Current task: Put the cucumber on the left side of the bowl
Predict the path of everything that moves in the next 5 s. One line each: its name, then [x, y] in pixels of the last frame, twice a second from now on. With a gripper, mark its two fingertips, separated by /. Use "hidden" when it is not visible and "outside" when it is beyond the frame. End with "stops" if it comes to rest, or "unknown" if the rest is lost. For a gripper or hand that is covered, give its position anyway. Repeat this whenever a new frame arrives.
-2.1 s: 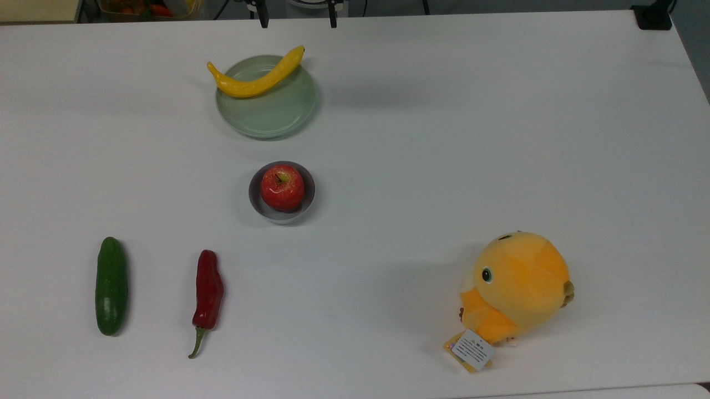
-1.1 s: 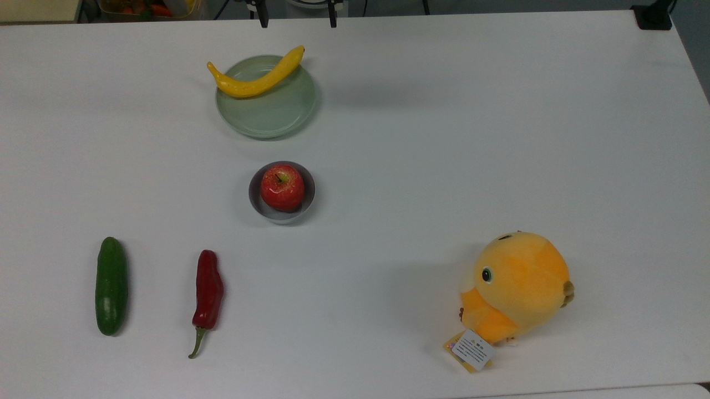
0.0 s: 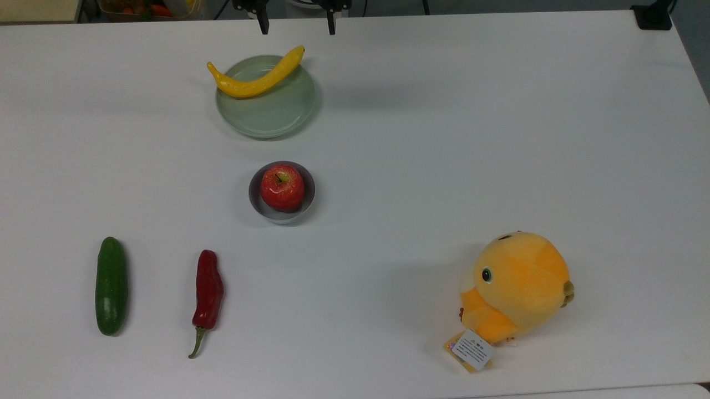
green cucumber: [111, 286] [111, 286] [111, 286] [111, 286] [111, 286] [111, 286] [111, 286] [111, 286] [105, 290] [75, 277] [76, 225]
gripper: [268, 34]/[329, 34] [219, 43]/[281, 46] [150, 71]/[213, 76] [85, 147]/[147, 157] [69, 206]/[127, 219] [76, 239]/[131, 252] [76, 258]/[128, 271] [85, 264]/[134, 276] [101, 275]/[126, 281] [79, 267]/[106, 273] [54, 205]/[84, 212]

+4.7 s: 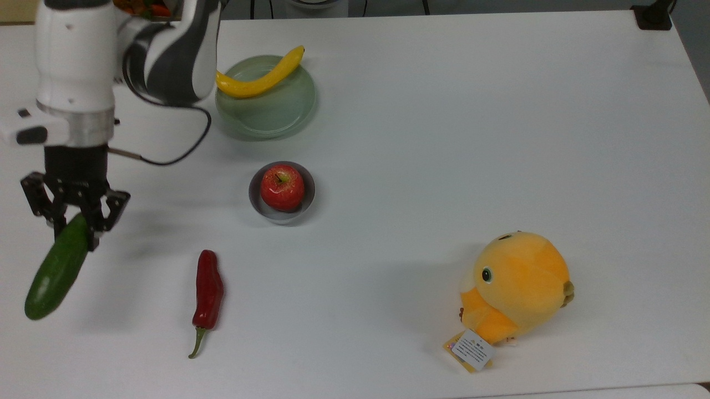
green cucumber: [59, 266] [87, 198] [160, 127] [269, 88] [332, 109] [356, 143] [349, 168] [343, 178] [341, 185] [339, 191] [339, 191]
gripper: [62, 246]/[91, 253] [69, 175]/[99, 182] [142, 105]/[172, 107] [259, 60]/[288, 57] [329, 80]/[355, 74] [342, 131]/[367, 126] [336, 155]/[360, 152] [332, 162]/[356, 160] [331, 173]/[354, 173] [327, 174]/[356, 175] [313, 164]/[363, 166]

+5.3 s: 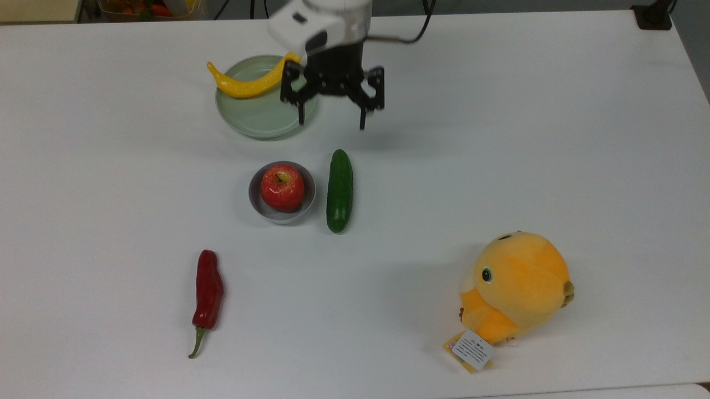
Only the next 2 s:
gripper: [304, 123]/[359, 128] [283, 16]/[342, 24] outside outside/[325, 1] [263, 13]/[328, 11]

